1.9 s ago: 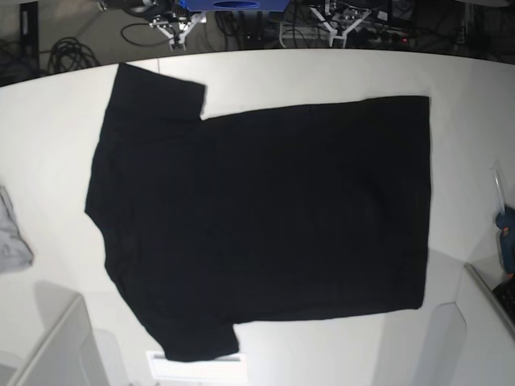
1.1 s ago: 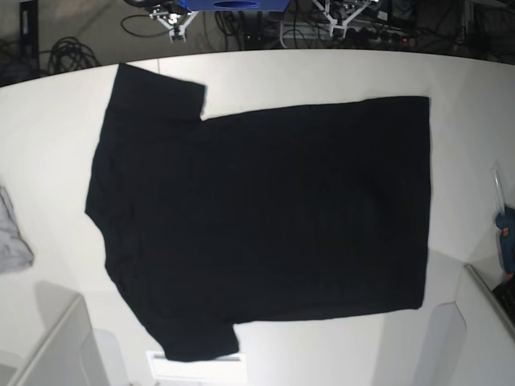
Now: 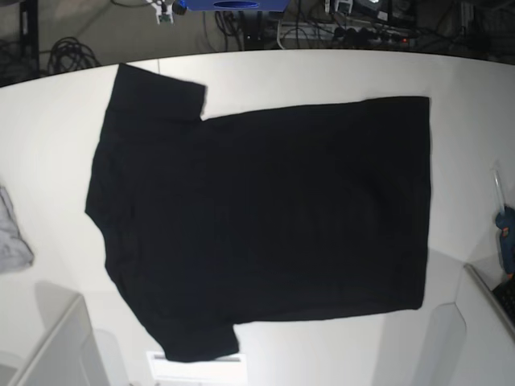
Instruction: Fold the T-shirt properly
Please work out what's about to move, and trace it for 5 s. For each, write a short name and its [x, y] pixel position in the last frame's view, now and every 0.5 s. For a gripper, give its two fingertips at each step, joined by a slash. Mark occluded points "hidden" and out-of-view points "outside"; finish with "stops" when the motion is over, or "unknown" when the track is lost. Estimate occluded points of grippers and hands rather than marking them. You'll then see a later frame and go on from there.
robot's left gripper: outside outside [402, 36]/[402, 36] [422, 76]/[421, 76] [429, 92]/[418, 92] [437, 86]/[413, 89] [447, 88]/[427, 93] [447, 99]/[429, 107] [431, 113]/[415, 121] [406, 118]/[404, 119] [412, 115]/[412, 116]
robot's right gripper: outside outside [80, 41]/[80, 40] [91, 109]/[91, 109] [76, 115]/[56, 108] [101, 114]/[84, 107] [126, 122]/[109, 116] [123, 115]/[120, 114] [124, 113]/[123, 113] [123, 113]/[123, 113] [119, 101]/[118, 101]

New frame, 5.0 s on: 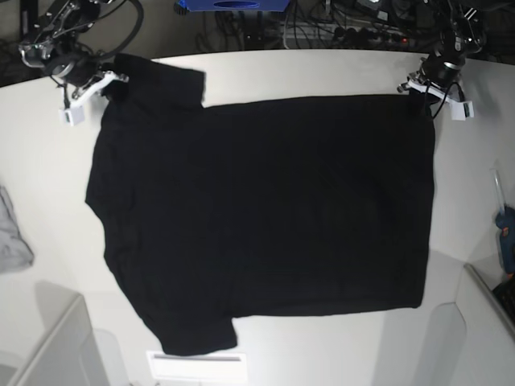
black T-shirt: [253, 207] [252, 183] [252, 184] [253, 193] [255, 201] [257, 210] [258, 215] [258, 218] stops
robot's left gripper: [412, 115]/[412, 116] [413, 93]/[413, 93] [413, 98]/[412, 98] [419, 119]/[418, 119] [417, 127]/[416, 127] [419, 137]/[419, 137] [422, 148]/[422, 148] [427, 154]/[426, 154] [425, 157]/[424, 158] [425, 164]/[425, 164] [427, 169]/[427, 170]
robot's right gripper: [119, 101]/[118, 101] [112, 76]/[112, 76] [107, 97]/[106, 97] [101, 129]/[101, 128] [116, 157]/[116, 157] [120, 175]/[120, 175] [117, 186]/[116, 185] [121, 196]/[121, 196] [136, 211]/[136, 210] [136, 209]/[136, 209] [129, 212]/[129, 212]

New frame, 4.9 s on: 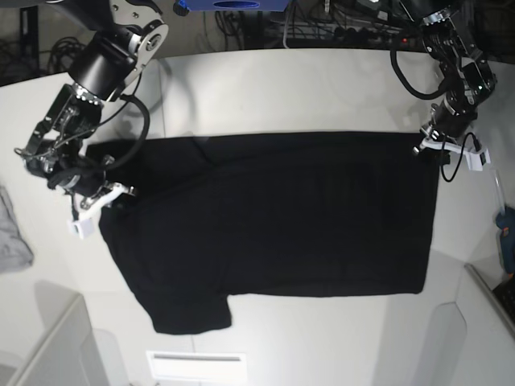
robot's left gripper: [427, 165]/[426, 165] [427, 176]/[427, 176] [427, 176]/[426, 176] [437, 179]/[417, 195] [444, 153]/[421, 167] [464, 108]/[444, 123] [462, 112]/[442, 127] [446, 136]/[428, 152] [438, 154]/[426, 167] [424, 160]/[422, 162] [430, 155]/[428, 156]
robot's right gripper: [131, 209]/[131, 209] [130, 213]/[129, 213] [129, 215]/[128, 214] [129, 220]/[116, 212] [93, 184]/[82, 172] [93, 154]/[87, 140] [93, 168]/[88, 154] [93, 168]/[88, 153] [92, 167]/[88, 152] [91, 162]/[90, 161] [78, 165]/[77, 164]

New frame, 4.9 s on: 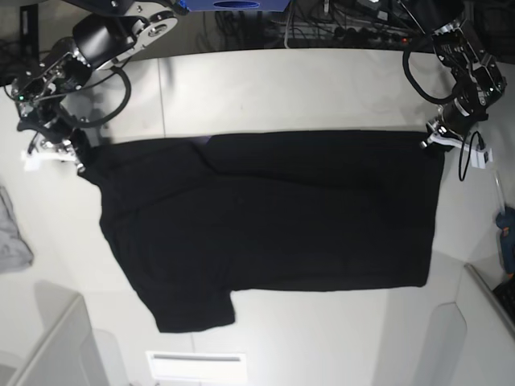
black T-shirt: [260, 219] [260, 201] [260, 184] [261, 167] [263, 156] stops
robot's left gripper: [430, 157]/[429, 158] [432, 139]/[430, 140] [433, 120]/[431, 121] [432, 99]/[430, 100] [441, 90]/[439, 91] [442, 88]/[440, 89] [484, 79]/[461, 92] [503, 120]/[484, 130] [476, 138]/[476, 138] [483, 141]/[482, 141] [482, 141]/[482, 141]
robot's right gripper: [82, 166]/[81, 164] [78, 147]/[78, 146] [74, 125]/[74, 124] [78, 106]/[77, 104] [76, 98]/[76, 97] [77, 95]/[76, 93] [68, 102]/[63, 88] [102, 196]/[92, 185] [138, 237]/[125, 228] [142, 268]/[124, 256] [151, 266]/[131, 258]

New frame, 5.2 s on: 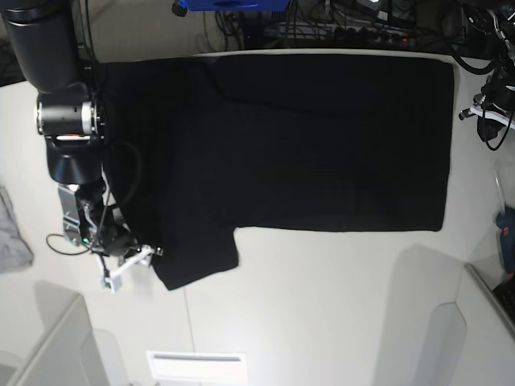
black T-shirt: [265, 153] [265, 153] [265, 153] [265, 153] [265, 153] [265, 153] [265, 153] [264, 152] [264, 150] [264, 147] [265, 142]
robot's left gripper: [482, 141]/[482, 141] [481, 141]/[481, 141] [486, 143]/[486, 143] [500, 173]/[476, 187] [474, 209]/[447, 221] [450, 225]/[423, 234] [440, 226]/[428, 230] [429, 224]/[428, 224] [429, 221]/[428, 221] [444, 208]/[443, 208] [450, 205]/[450, 205]
robot's right gripper: [155, 263]/[135, 256] [153, 258]/[140, 254] [148, 255]/[147, 254] [152, 253]/[152, 253] [152, 254]/[151, 254] [150, 254]/[149, 253] [150, 254]/[150, 253] [153, 253]/[152, 253] [149, 253]/[148, 253] [148, 251]/[148, 251] [136, 240]/[135, 240]

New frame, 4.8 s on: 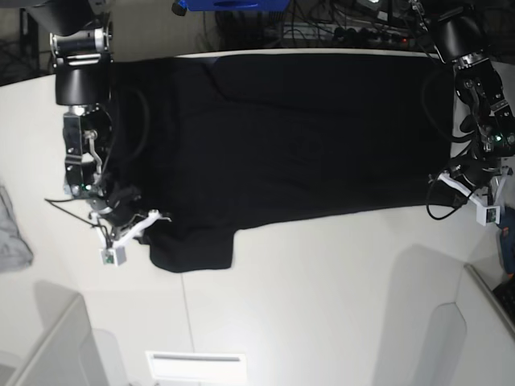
black T-shirt: [265, 146] [264, 139] [264, 132] [264, 125] [265, 118] [269, 113] [270, 110] [270, 107] stops
robot's left gripper: [453, 205]/[452, 206] [458, 200]/[457, 201] [464, 177]/[463, 177] [459, 169]/[458, 169] [450, 159]/[449, 158] [453, 154]/[452, 154] [460, 146]/[459, 146] [460, 135]/[459, 135] [459, 128]/[458, 127] [457, 118]/[456, 118] [455, 113]/[454, 113]
robot's right gripper: [150, 248]/[149, 248] [129, 240]/[128, 240] [131, 228]/[130, 228] [110, 215]/[109, 215] [101, 197]/[101, 196] [100, 174]/[99, 174] [109, 156]/[108, 156] [110, 151]/[109, 150] [95, 122]/[95, 122] [97, 112]/[96, 112] [100, 103]/[99, 103]

